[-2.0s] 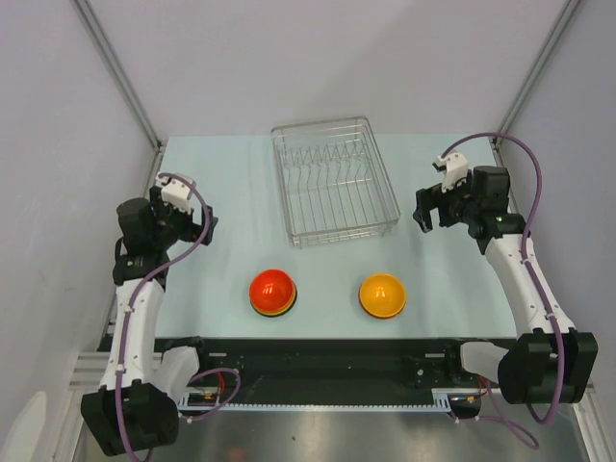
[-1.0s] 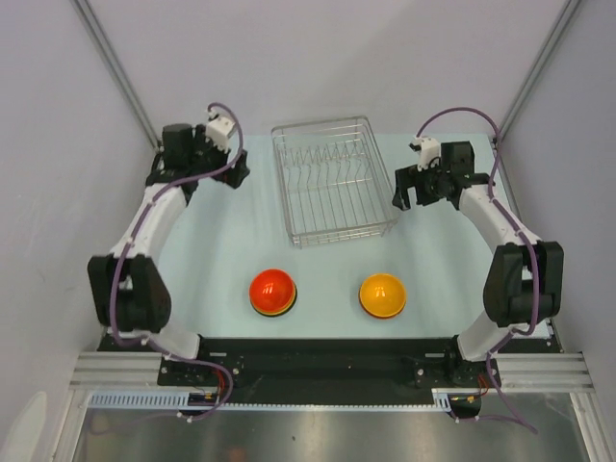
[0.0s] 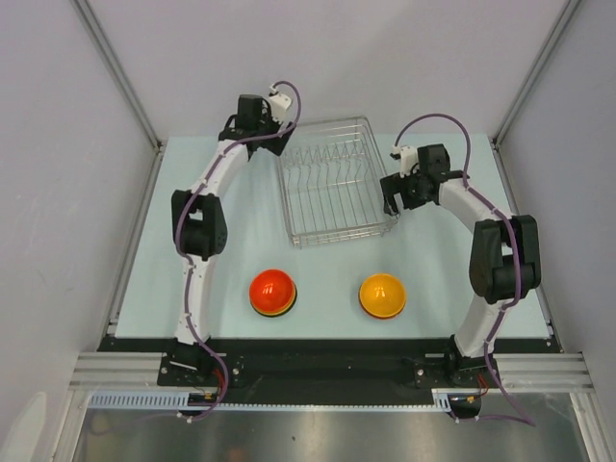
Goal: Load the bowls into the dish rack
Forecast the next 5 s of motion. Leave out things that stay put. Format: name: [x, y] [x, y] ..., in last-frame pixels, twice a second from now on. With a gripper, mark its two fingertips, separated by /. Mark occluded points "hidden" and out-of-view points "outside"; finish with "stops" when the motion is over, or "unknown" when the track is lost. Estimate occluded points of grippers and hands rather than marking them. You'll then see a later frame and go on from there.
wire dish rack: [334, 182] [334, 182] [331, 186] [331, 191] [333, 194] stops
robot's left gripper: [259, 128]/[283, 143] [252, 132]/[277, 146] [248, 151]/[272, 167] [245, 170]/[268, 187] [255, 186]/[277, 205] [257, 188]/[279, 206] [257, 171]/[281, 189] [250, 159]/[274, 177] [252, 171]/[275, 189] [259, 179]/[281, 198] [264, 195]/[283, 215]
robot's right gripper: [385, 211]/[410, 200] [388, 213]/[413, 201] [394, 203]/[421, 190] [394, 185]/[420, 172] [396, 176]/[421, 162] [389, 174]/[413, 156] [393, 185]/[420, 172] [395, 202]/[424, 195] [403, 199]/[410, 198] [405, 183]/[411, 182] [403, 172]/[410, 169]

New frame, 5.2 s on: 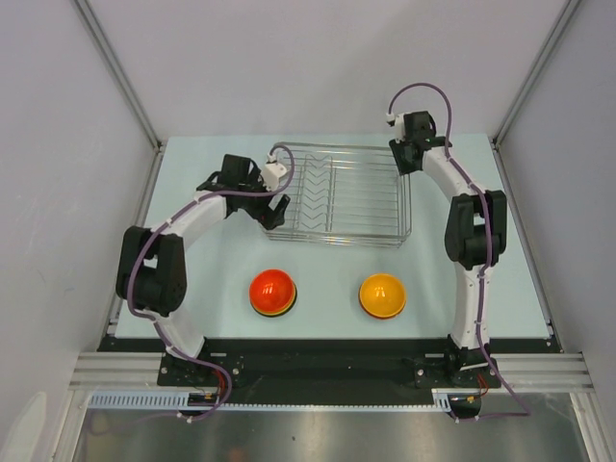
red-orange bowl: [271, 290] [271, 290] [271, 290] [271, 290] [271, 290] [267, 292] [266, 293] [268, 286] [272, 251] [279, 221] [286, 214]
robot's left gripper: [265, 203]/[284, 222] [260, 207]/[280, 225] [258, 187]/[280, 205] [248, 226]/[264, 252] [251, 267]/[258, 283] [258, 274]/[260, 279] [261, 276]/[261, 276] [262, 268]/[262, 268] [261, 238]/[261, 238] [270, 184]/[270, 184] [283, 186]/[283, 186]
robot's right gripper: [401, 171]/[408, 168] [396, 170]/[403, 167] [383, 176]/[404, 167] [396, 159]/[422, 148] [395, 193]/[422, 177] [397, 205]/[425, 188] [396, 204]/[423, 188] [388, 208]/[415, 190] [366, 206]/[387, 188] [337, 195]/[349, 184] [320, 194]/[333, 183]

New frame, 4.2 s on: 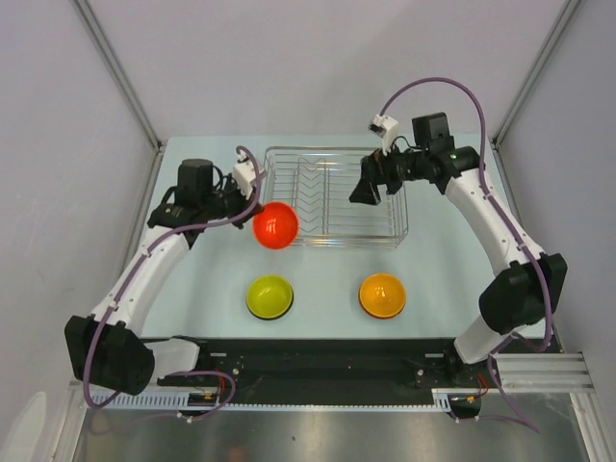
red-orange bowl: [275, 225] [283, 218] [290, 210] [298, 203] [299, 203] [298, 207] [301, 203] [307, 192] [313, 182] [317, 171] [320, 161]
robot's left gripper: [263, 208]/[263, 208] [282, 180]/[282, 180] [284, 185]/[284, 185] [287, 185]/[287, 185] [287, 187]/[287, 187] [286, 191]/[286, 191] [286, 191]/[286, 191] [274, 182]/[289, 191] [225, 155]/[250, 164] [229, 196]/[256, 211] [229, 203]/[256, 219]
robot's right gripper: [350, 199]/[367, 183] [330, 192]/[341, 182] [312, 195]/[328, 184] [312, 187]/[327, 177] [308, 200]/[315, 194] [308, 197]/[321, 184] [315, 196]/[317, 194] [319, 192]/[319, 192] [328, 182]/[328, 182] [329, 145]/[329, 145] [324, 137]/[324, 137]

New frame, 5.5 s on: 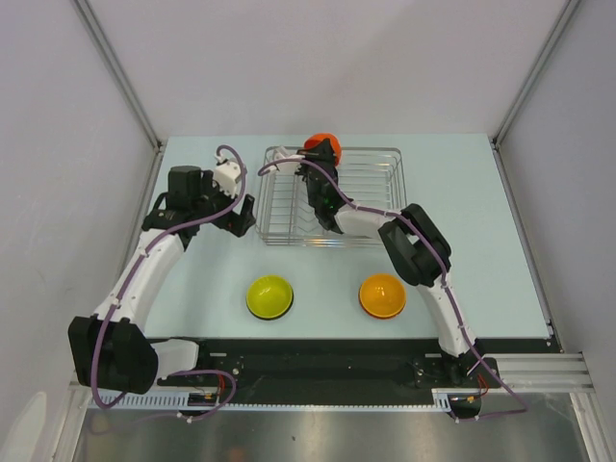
red-orange bowl: [322, 150] [321, 149] [321, 149] [319, 151] [316, 152] [310, 153] [305, 155] [304, 162] [306, 171] [307, 176] hidden
robot's right gripper: [326, 139]/[326, 139] [325, 138]/[325, 138] [325, 139]/[325, 139] [320, 144]/[320, 144] [316, 148]/[316, 148] [308, 151]/[308, 150] [302, 153]/[302, 152] [298, 165]/[298, 155] [301, 175]/[301, 160] [303, 184]/[304, 165] [305, 193]/[306, 167]

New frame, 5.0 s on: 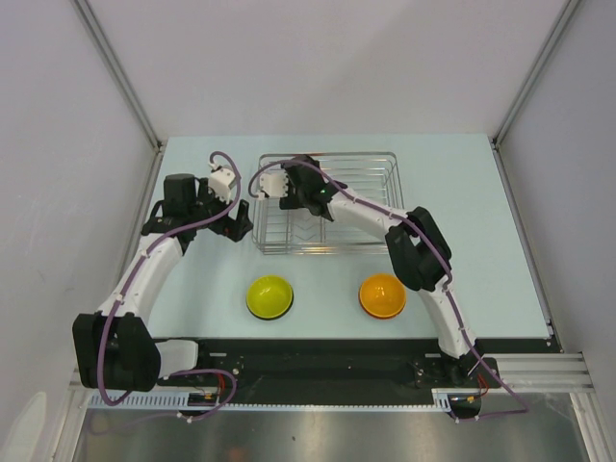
lime green bowl: [269, 296] [269, 296] [269, 296] [269, 296] [269, 296] [268, 297] [268, 299] [267, 290] [269, 275] [272, 252] [277, 235]
robot's left gripper: [227, 210]/[252, 225] [226, 216]/[251, 231] [227, 243]/[245, 262] [229, 275]/[243, 293] [245, 280]/[252, 292] [256, 281]/[258, 285] [260, 281]/[260, 281] [259, 274]/[259, 274] [259, 258]/[259, 258] [259, 237]/[259, 237] [266, 214]/[266, 214]
robot's right gripper: [305, 192]/[306, 167] [307, 200]/[308, 172] [343, 190]/[356, 161] [373, 206]/[392, 179] [379, 208]/[399, 181] [379, 209]/[399, 182] [379, 208]/[399, 182] [376, 209]/[396, 183] [359, 219]/[377, 192] [327, 225]/[342, 200] [307, 232]/[320, 209]

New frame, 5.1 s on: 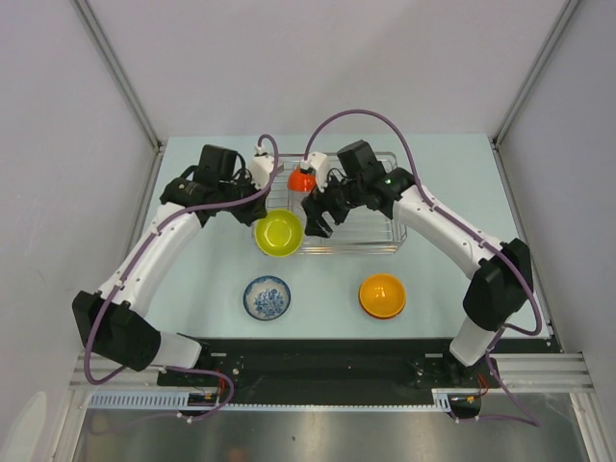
lime green bowl: [278, 233] [283, 232] [286, 231] [291, 229] [293, 229] [312, 205] [318, 187] [310, 182] [308, 180] [305, 183] [301, 188]
robot's left gripper: [266, 214]/[266, 214] [271, 214]/[271, 214] [274, 212]/[274, 212] [276, 212]/[276, 212] [266, 201]/[285, 221] [239, 194]/[265, 214] [231, 210]/[257, 228] [227, 214]/[252, 232] [224, 219]/[250, 236] stops
robot's right gripper: [306, 233]/[319, 211] [298, 236]/[310, 217] [296, 228]/[304, 217] [300, 221]/[301, 220] [301, 220]/[302, 219] [321, 199]/[321, 198] [328, 169]/[328, 168] [312, 165]/[312, 164] [305, 170]/[305, 169] [303, 172]/[303, 171] [299, 177]/[299, 177]

